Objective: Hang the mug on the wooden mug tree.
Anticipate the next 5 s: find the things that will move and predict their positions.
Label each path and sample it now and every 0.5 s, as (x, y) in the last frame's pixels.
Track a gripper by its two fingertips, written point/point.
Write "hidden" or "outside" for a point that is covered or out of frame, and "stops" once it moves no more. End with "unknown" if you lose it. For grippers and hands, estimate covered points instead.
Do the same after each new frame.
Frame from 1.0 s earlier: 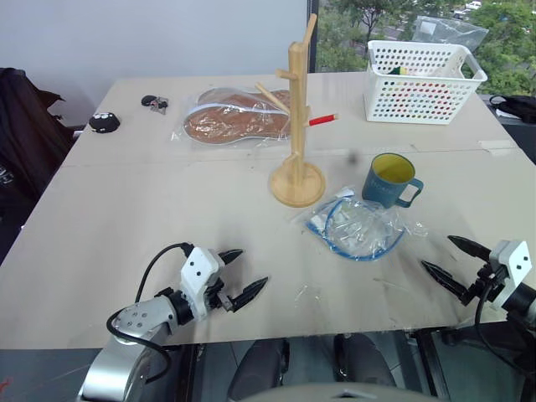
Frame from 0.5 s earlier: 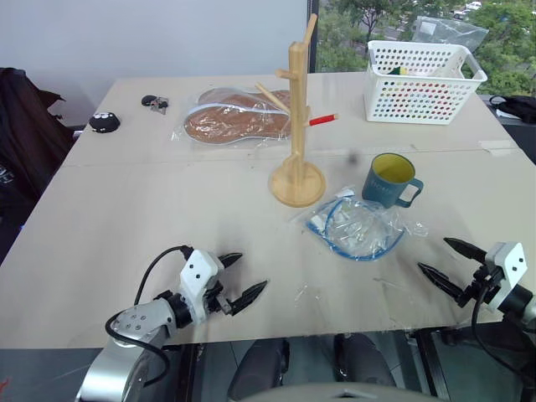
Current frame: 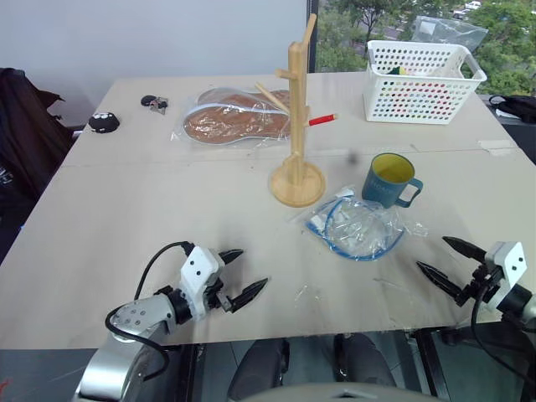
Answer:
clear plastic bag with blue tubing: (358, 226) (354, 225) (365, 228) (382, 232) (418, 245) (453, 230) (488, 215) (510, 214) (508, 214) stops
left gripper: (245, 250)/(269, 278) (269, 229)/(286, 271) (284, 216)/(298, 263) (298, 201)/(311, 251) (322, 192)/(333, 244) (327, 183)/(346, 228) (332, 174)/(358, 212) (339, 177)/(368, 214) (339, 177)/(368, 214) (341, 173)/(369, 211) (333, 174)/(362, 212)
right gripper: (415, 261)/(441, 237) (375, 243)/(384, 232) (369, 237)/(379, 232) (390, 242)/(393, 236) (425, 257)/(428, 250) (438, 265)/(452, 259) (452, 274)/(475, 268) (405, 220)/(441, 220) (408, 199)/(423, 201) (405, 186)/(412, 185) (401, 188)/(412, 186)

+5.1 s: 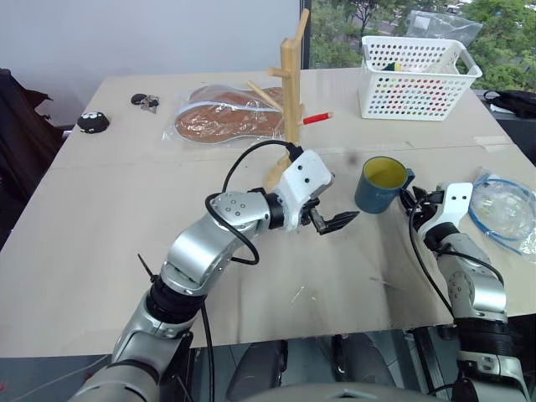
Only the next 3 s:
teal mug with yellow interior: (383, 184) (383, 185) (382, 181) (374, 156) (352, 142) (335, 146) (322, 149)
left gripper: (332, 174)/(360, 212) (331, 174)/(360, 211) (321, 171)/(351, 207) (273, 159)/(314, 186) (250, 161)/(297, 182) (246, 157)/(295, 177) (243, 154)/(292, 173)
right gripper: (400, 188)/(412, 186) (399, 190)/(408, 186) (398, 181)/(403, 176) (388, 133)/(389, 126) (353, 109)/(353, 102) (337, 116)/(335, 101) (324, 122)/(320, 100)

